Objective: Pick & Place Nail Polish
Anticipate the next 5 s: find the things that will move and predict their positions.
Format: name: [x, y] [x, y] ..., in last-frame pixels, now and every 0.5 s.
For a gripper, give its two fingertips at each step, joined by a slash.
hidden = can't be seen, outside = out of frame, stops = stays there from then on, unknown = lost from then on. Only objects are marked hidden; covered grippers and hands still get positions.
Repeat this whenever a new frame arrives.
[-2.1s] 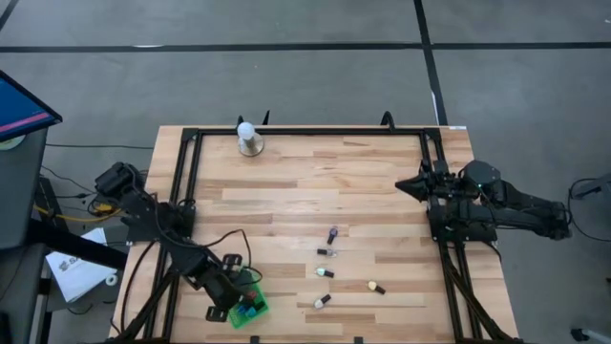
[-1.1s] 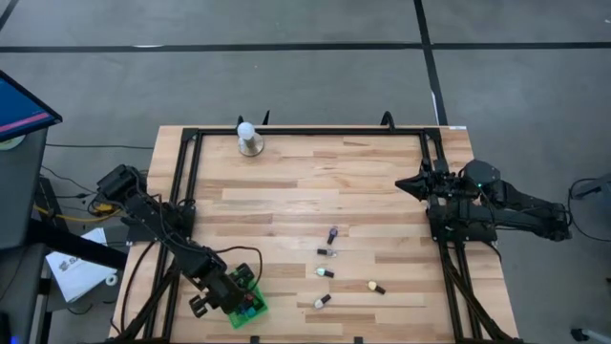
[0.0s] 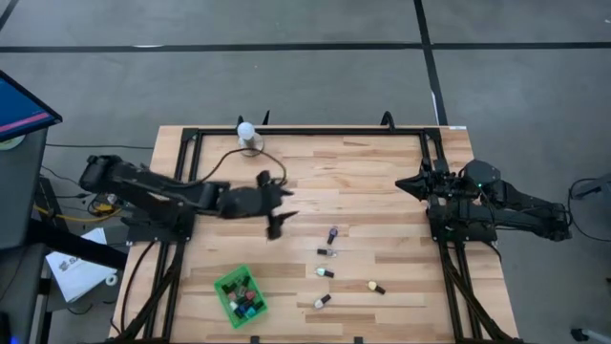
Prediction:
clear nail polish bottle: [327, 252] [327, 252] [327, 252] [327, 252] [327, 252] [327, 252] [327, 252] [327, 249] [326, 252] [289, 254] [256, 271]
robot's left gripper: [294, 195]/[298, 212] [330, 203]/[333, 220] [330, 205]/[334, 220] [326, 237]/[325, 252] [324, 243]/[323, 257] [324, 246]/[322, 259] [323, 246]/[322, 257] [322, 249]/[322, 252] [323, 250]/[322, 253] [296, 240]/[296, 243] [245, 272]/[243, 275]

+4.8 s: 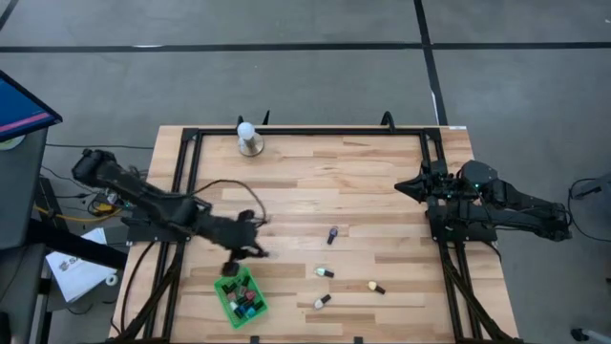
clear nail polish bottle: [267, 255] [240, 295] [240, 295] [240, 295] hidden hidden hidden [245, 295] stops
robot's left gripper: [264, 252]/[263, 255] [234, 290]/[232, 293] [238, 291]/[236, 294] [246, 282]/[244, 286] [247, 291]/[245, 295] [249, 291]/[247, 295] [251, 289]/[249, 294] [254, 287]/[249, 297] [268, 238]/[266, 254] [305, 212]/[304, 228] [323, 241]/[319, 255]

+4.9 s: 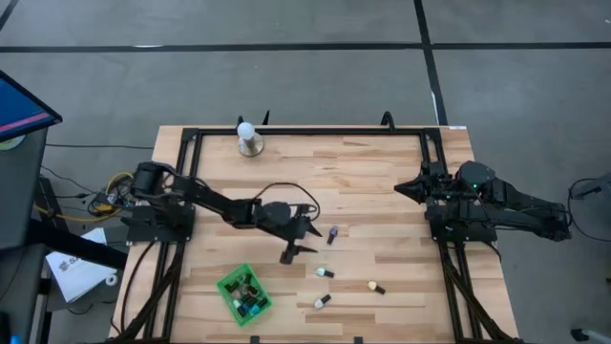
mint green nail polish bottle: [325, 272] [325, 272] [325, 272] [325, 272] [325, 270] [314, 259] [273, 257] [242, 285] [240, 281] [243, 284] hidden
robot's left gripper: [322, 237]/[317, 251] [330, 261]/[325, 276] [328, 265]/[323, 279] [325, 267]/[321, 280] [323, 269]/[321, 275] [313, 257]/[312, 263] [272, 254]/[272, 260] [238, 283]/[239, 288] [232, 280]/[235, 285] [236, 284]/[239, 289] [237, 282]/[241, 287]

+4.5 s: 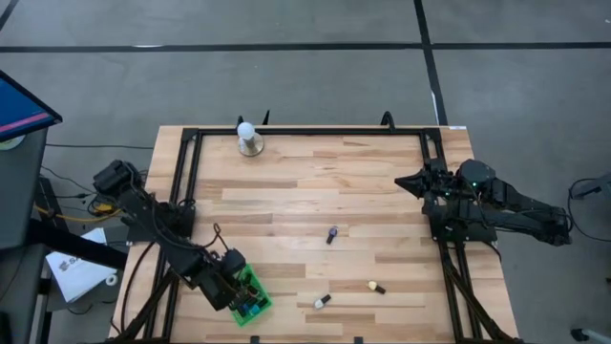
robot's left gripper: [236, 284]/[239, 289] [237, 282]/[241, 287] [240, 278]/[244, 283] [239, 280]/[243, 285] [239, 279]/[246, 287] [270, 231]/[276, 239] [311, 194]/[317, 202] [343, 219]/[347, 228] [333, 223]/[339, 231] [329, 231]/[335, 238] [325, 236]/[328, 239]

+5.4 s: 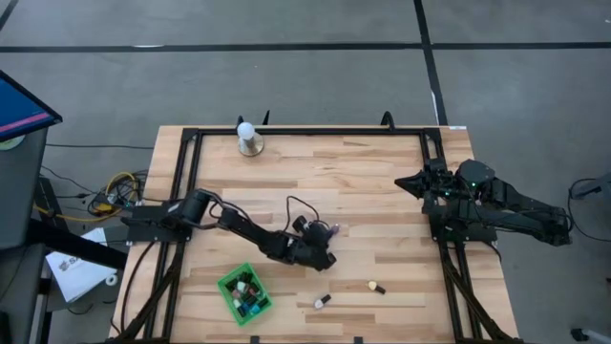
purple nail polish bottle: [332, 231] [319, 239] [269, 282] [256, 285] [243, 289] [233, 291] stops
robot's left gripper: [326, 236]/[328, 239] [317, 237]/[318, 240] [265, 278]/[265, 282] [234, 295]/[233, 299] [226, 294]/[226, 298] [228, 291]/[227, 296] [229, 290]/[228, 296] [234, 287]/[232, 299] [291, 241]/[293, 254] [330, 249]/[333, 262] [338, 281]/[340, 294]

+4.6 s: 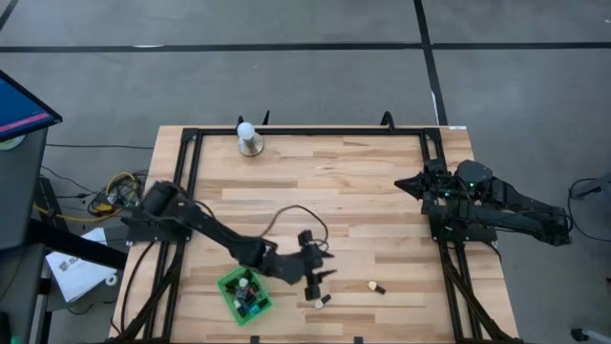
white nail polish bottle: [322, 302] hidden [322, 302] [321, 301] [321, 299] [321, 293] [317, 280] [313, 271] hidden hidden [318, 274]
robot's left gripper: [334, 257]/[336, 270] [336, 285]/[338, 298] [329, 295]/[330, 307] [325, 295]/[326, 307] [321, 288]/[322, 297] [322, 287]/[322, 294] [320, 274]/[321, 280] [317, 270]/[317, 272] [322, 271]/[316, 289] [319, 267]/[311, 284] [322, 263]/[315, 278]

